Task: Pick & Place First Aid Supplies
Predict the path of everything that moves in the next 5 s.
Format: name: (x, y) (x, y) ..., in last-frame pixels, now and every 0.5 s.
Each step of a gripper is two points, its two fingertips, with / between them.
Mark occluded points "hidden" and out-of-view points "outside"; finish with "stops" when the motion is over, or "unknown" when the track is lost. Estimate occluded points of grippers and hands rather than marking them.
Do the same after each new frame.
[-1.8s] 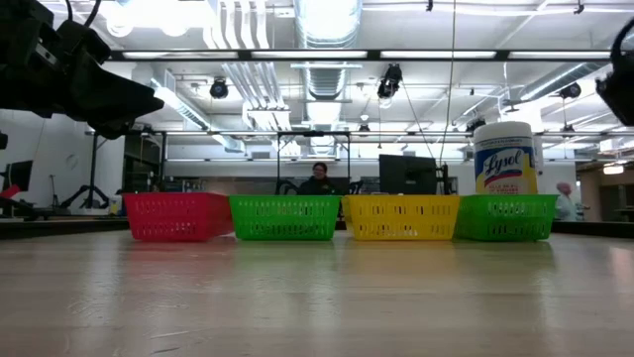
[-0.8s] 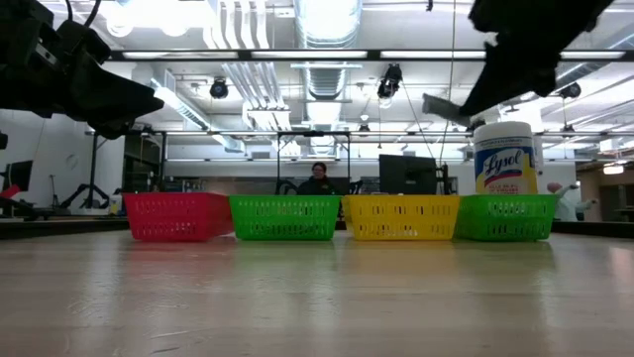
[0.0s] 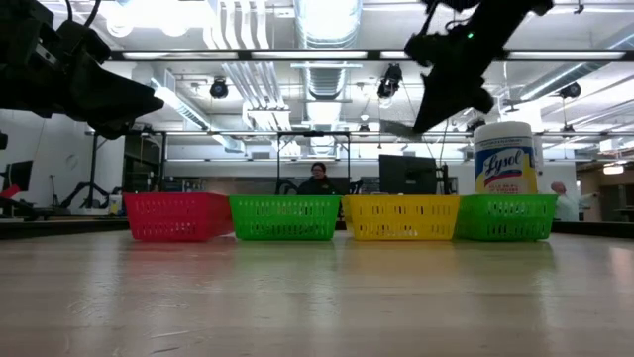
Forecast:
robot's right gripper: (416, 129)/(416, 129) (395, 172)/(396, 172) (409, 201)/(409, 201) (409, 201)/(409, 201) (407, 201)/(410, 202) (440, 171)/(443, 173) (539, 124)/(536, 126) outside outside outside outside

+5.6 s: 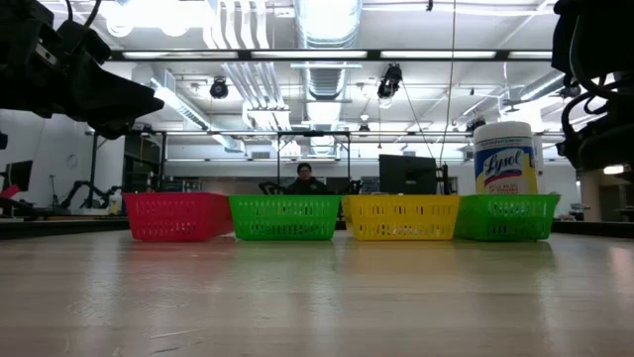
wrapped adhesive bandage: hidden hidden hidden hidden hidden hidden (560, 157) (448, 97) (415, 108) (404, 118) (398, 124)
robot's right gripper: outside outside outside outside outside outside (551, 162)/(551, 162) (442, 92)/(442, 92) (410, 105)/(410, 105) (391, 96)/(391, 96) (391, 151)/(391, 151)

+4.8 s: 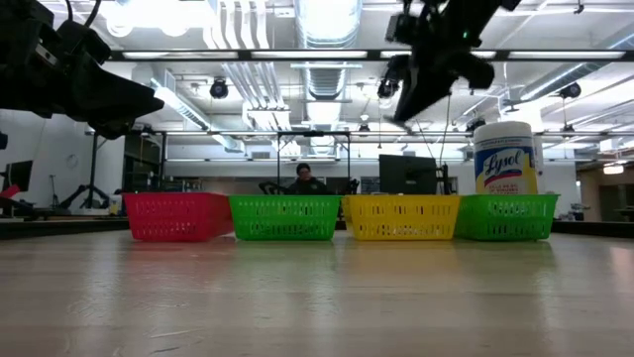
robot's right gripper: (394, 119)/(394, 118) (386, 188)/(386, 188) (393, 200)/(393, 200) (386, 199)/(386, 199) (386, 199)/(386, 199) (386, 199)/(386, 199) (384, 187)/(379, 185) (418, 153)/(415, 155) (513, 163)/(509, 164) (613, 183)/(605, 183) outside

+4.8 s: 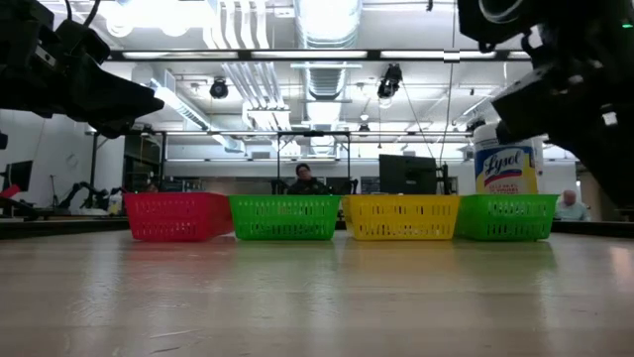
wrapped adhesive bandage: hidden hidden hidden hidden hidden (632, 260) (593, 222) (554, 184) (433, 119) (392, 107) (387, 126)
robot's right gripper: outside outside outside outside outside outside outside (572, 189)/(571, 189) (411, 112)/(411, 112) (383, 95)/(383, 94) (376, 121)/(376, 121)

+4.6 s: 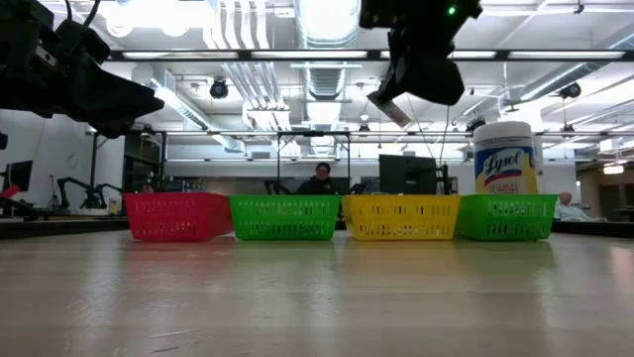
wrapped adhesive bandage: (389, 108) (386, 131) (383, 154) (386, 172) hidden hidden hidden hidden hidden hidden hidden
robot's right gripper: (382, 98)/(382, 98) (374, 129)/(373, 129) (370, 148)/(370, 148) (372, 163)/(372, 163) (386, 197)/(386, 197) (388, 203)/(388, 203) (388, 203)/(388, 203) (388, 203)/(388, 203) (392, 204)/(384, 200) (391, 183)/(383, 179) (456, 157)/(449, 156)

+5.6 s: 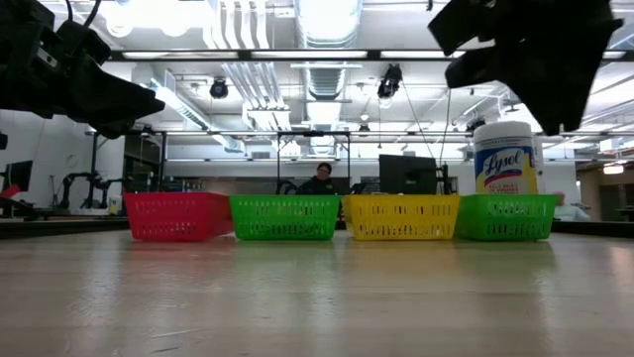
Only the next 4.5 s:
wrapped adhesive bandage: hidden hidden hidden hidden hidden (598, 254) (599, 254) (594, 254) (585, 251) (583, 251)
robot's right gripper: (570, 131)/(556, 134) outside/(624, 163) outside outside outside (591, 254)/(571, 249) (579, 219)/(557, 216) (566, 246)/(548, 241) (566, 260)/(551, 256) (556, 260)/(556, 260)

